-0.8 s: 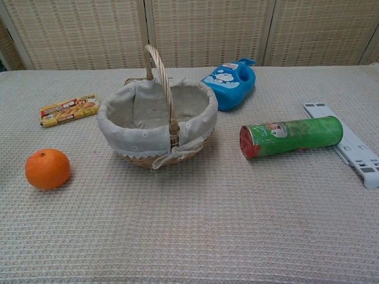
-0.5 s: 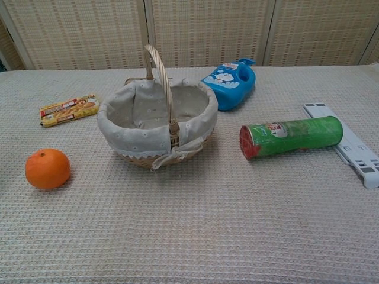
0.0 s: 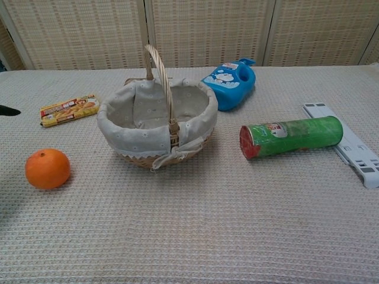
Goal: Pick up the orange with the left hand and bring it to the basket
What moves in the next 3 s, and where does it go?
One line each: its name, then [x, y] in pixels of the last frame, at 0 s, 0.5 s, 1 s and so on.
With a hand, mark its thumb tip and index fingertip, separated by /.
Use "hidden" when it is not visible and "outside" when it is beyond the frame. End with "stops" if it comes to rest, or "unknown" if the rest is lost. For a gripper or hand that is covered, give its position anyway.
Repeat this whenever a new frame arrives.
round orange fruit: [48, 169] [48, 169] [46, 162] [41, 130] [55, 69] [100, 70] [157, 101]
left robot hand: [0, 163]/[20, 112] [43, 183]/[67, 134] [52, 177]/[68, 140] [54, 146]/[65, 117] [70, 87]/[79, 58] [112, 88]/[123, 47] [108, 94]/[121, 45]

